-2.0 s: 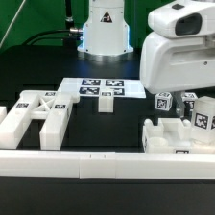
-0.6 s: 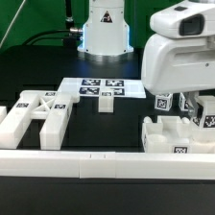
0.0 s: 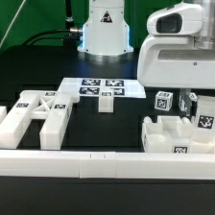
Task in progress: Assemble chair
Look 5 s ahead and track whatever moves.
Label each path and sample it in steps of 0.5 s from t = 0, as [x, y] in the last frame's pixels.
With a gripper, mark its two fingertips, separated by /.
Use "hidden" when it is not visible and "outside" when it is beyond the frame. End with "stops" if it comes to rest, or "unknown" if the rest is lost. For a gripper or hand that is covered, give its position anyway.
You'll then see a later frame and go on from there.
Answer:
gripper: [197, 114]/outside [198, 112]/outside [191, 110]/outside [182, 115]/outside [184, 120]/outside [191, 118]/outside [198, 116]/[213, 113] [196, 116]/outside [195, 113]/[213, 117] [193, 112]/[213, 119] [188, 109]/outside

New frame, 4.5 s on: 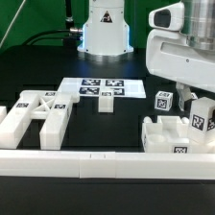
gripper: [193, 112]/[213, 119] [188, 109]/outside [191, 111]/outside [193, 116]/outside [193, 117]/outside [197, 115]/[213, 112] [197, 114]/outside [196, 113]/outside [197, 111]/[211, 118] [187, 108]/outside [188, 110]/outside

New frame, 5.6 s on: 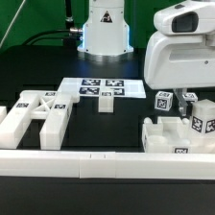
gripper: [191, 113]/outside [185, 118]/outside [194, 116]/[211, 112] [193, 114]/[213, 115] [196, 113]/outside [199, 111]/[213, 117] [199, 110]/outside [189, 110]/outside [185, 113]/outside [185, 116]/outside [195, 116]/[213, 114]

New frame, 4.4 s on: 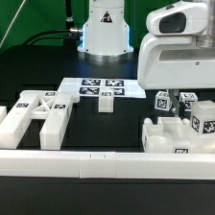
white chair leg: [204, 125] [202, 125] [199, 125] [197, 125] [195, 126] [193, 126] stops
white chair seat: [177, 138] [176, 137] [174, 137] [172, 136] [170, 136] stops
gripper: [185, 115]/outside [192, 116]/outside [195, 115]/[213, 115] [186, 114]/[206, 116] [172, 94]/outside [145, 80]/[187, 81] [136, 75]/[175, 75] [106, 81]/[140, 82] [100, 84]/[134, 84] [93, 87]/[127, 87] [89, 92]/[122, 91]

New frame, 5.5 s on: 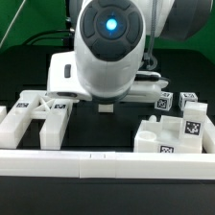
white chair leg: [106, 99] [106, 99] [107, 99] [113, 89] [120, 78] [124, 81] [129, 85] [135, 88] [140, 92] [145, 98] [151, 104]
gripper: [86, 100]/[119, 101] [94, 100]/[126, 102] [99, 103]/[118, 104] [103, 96]/[118, 97] [113, 78]/[129, 78] [114, 85]/[131, 85] [116, 89]/[135, 90] [122, 86]/[141, 87] [127, 84]/[147, 84] [139, 85]/[160, 85] [142, 90]/[163, 90]

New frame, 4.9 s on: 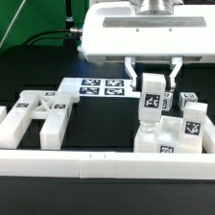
white chair leg: [152, 102] [150, 109] [149, 111] [151, 114] [148, 117] stops
gripper: [142, 89]/[163, 90] [142, 96]/[161, 97] [141, 97]/[161, 98] [143, 102]/[162, 103] [137, 103]/[169, 104] [127, 96]/[172, 97] [115, 90]/[163, 91] [117, 94]/[164, 95] [125, 98]/[170, 96] [126, 100]/[170, 97] [138, 102]/[158, 100]

